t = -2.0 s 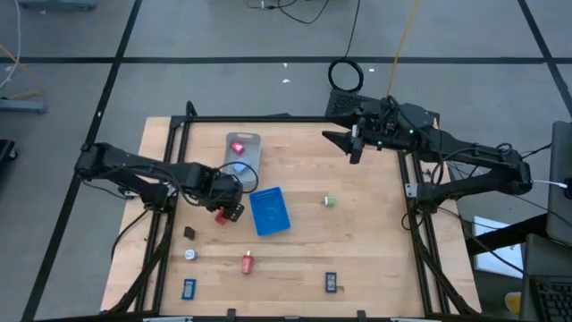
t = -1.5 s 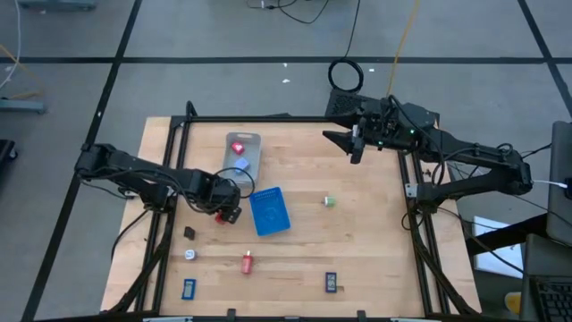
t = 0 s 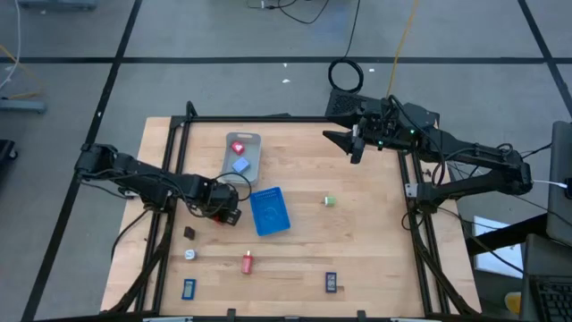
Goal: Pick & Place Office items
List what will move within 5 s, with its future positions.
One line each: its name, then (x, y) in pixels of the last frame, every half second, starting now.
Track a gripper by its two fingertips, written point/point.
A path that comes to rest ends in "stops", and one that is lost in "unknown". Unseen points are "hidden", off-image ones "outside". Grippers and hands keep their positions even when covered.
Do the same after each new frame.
red rectangular stamp: (223, 215) hidden hidden hidden hidden hidden hidden hidden hidden (250, 150) (250, 150)
robot's left gripper: (220, 217)/(226, 219) (233, 209)/(238, 212) (239, 171)/(244, 174) (230, 142)/(236, 144) (234, 124)/(240, 126) (252, 140)/(257, 143) (244, 148)/(249, 151) (245, 148)/(250, 151) (244, 147)/(251, 152) (243, 149)/(249, 155) (248, 132)/(255, 138)
robot's right gripper: (323, 131)/(327, 118) (323, 131)/(327, 118) (323, 131)/(327, 118) (323, 137)/(325, 123) (323, 137)/(325, 123) (323, 137)/(325, 123) (323, 137)/(325, 123) (322, 137)/(326, 122) (322, 137)/(326, 122) (322, 138)/(325, 123) (320, 142)/(323, 129)

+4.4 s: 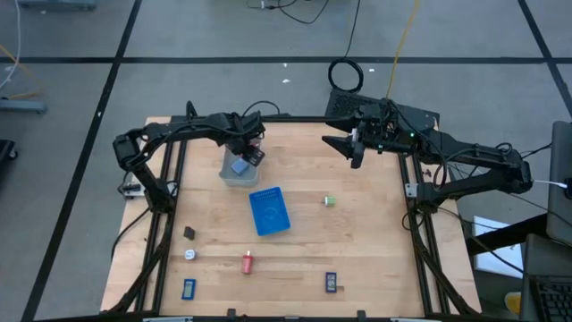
robot's left gripper: (243, 150)/(249, 155) (249, 136)/(256, 142) (238, 127)/(245, 133) (225, 157)/(231, 159) (208, 180)/(217, 182) (195, 197)/(206, 199) (174, 223)/(186, 224) (170, 222)/(182, 223) (178, 223)/(189, 223) (181, 226)/(192, 226) (185, 233)/(195, 234)

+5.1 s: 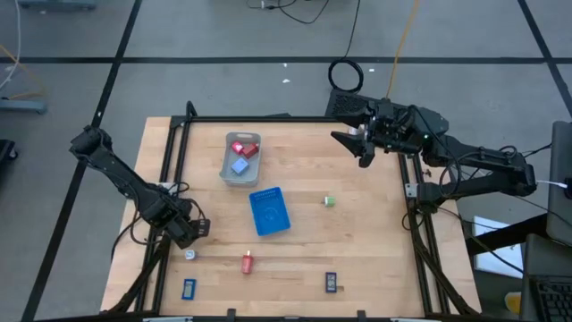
black rectangular stamp: hidden hidden hidden hidden hidden (238, 187) (251, 191) (266, 202) (266, 197) (268, 201) (269, 205)
robot's left gripper: (186, 235)/(195, 235) (189, 235)/(192, 235) (196, 232)/(198, 232) (209, 218)/(212, 218) (227, 200)/(229, 201) (239, 185)/(241, 187) (251, 192)/(253, 194) (266, 203)/(268, 205) (266, 196)/(268, 198) stops

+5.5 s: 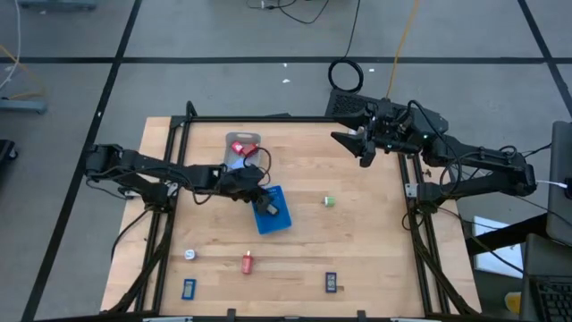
robot's left gripper: (271, 193)/(275, 198) (265, 176)/(268, 181) (265, 169)/(266, 174) (267, 166)/(267, 170) (266, 162)/(267, 166) stops
robot's right gripper: (332, 133)/(333, 118) (328, 147)/(329, 132) (324, 167)/(326, 152) (324, 177)/(326, 161) (328, 178)/(328, 160) (334, 186)/(330, 169) (331, 201)/(327, 185) (333, 207)/(332, 191) stops

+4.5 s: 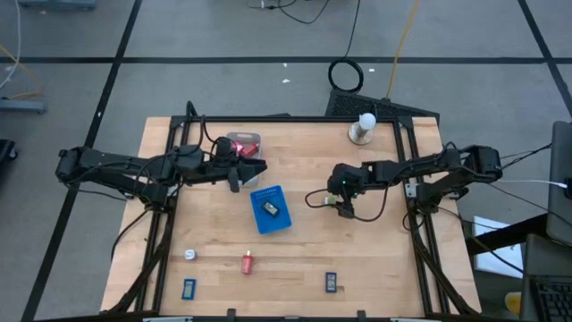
green and white stamp: (329, 201) (329, 201) (329, 201) (328, 201) (328, 201) (324, 202) (317, 189) (324, 166) (327, 153) (324, 150) (320, 150)
robot's left gripper: (266, 161)/(267, 166) (266, 161)/(267, 166) (266, 161)/(267, 166) (266, 162)/(267, 167) (266, 162)/(267, 166) (266, 162)/(267, 167) (266, 162)/(267, 166) (266, 159)/(267, 163) (266, 152)/(266, 153) (268, 153)/(266, 145) (289, 158)/(283, 140)
robot's right gripper: (330, 207)/(330, 192) (329, 206)/(329, 191) (327, 209)/(327, 195) (325, 207)/(326, 196) (325, 205)/(325, 199) (319, 207)/(319, 201) (311, 193)/(312, 186) (321, 167)/(323, 161) (321, 157)/(322, 150) (320, 153)/(320, 145) (310, 159)/(310, 150)

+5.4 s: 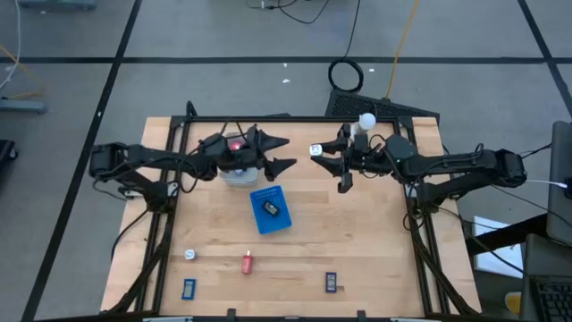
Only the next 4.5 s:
green and white stamp: (316, 150) (308, 155) (303, 157) (298, 161) (295, 163) (292, 165) stops
robot's left gripper: (296, 160)/(289, 142) (297, 161)/(289, 143) (298, 168)/(292, 151) (298, 169)/(292, 151) (297, 167)/(289, 148) (297, 172)/(290, 154) (297, 179)/(292, 161) (298, 176)/(293, 159) stops
robot's right gripper: (312, 155)/(312, 147) (304, 159)/(304, 151) (299, 161)/(299, 153) (293, 166)/(293, 159) (292, 168)/(292, 160) (287, 170)/(287, 163) stops

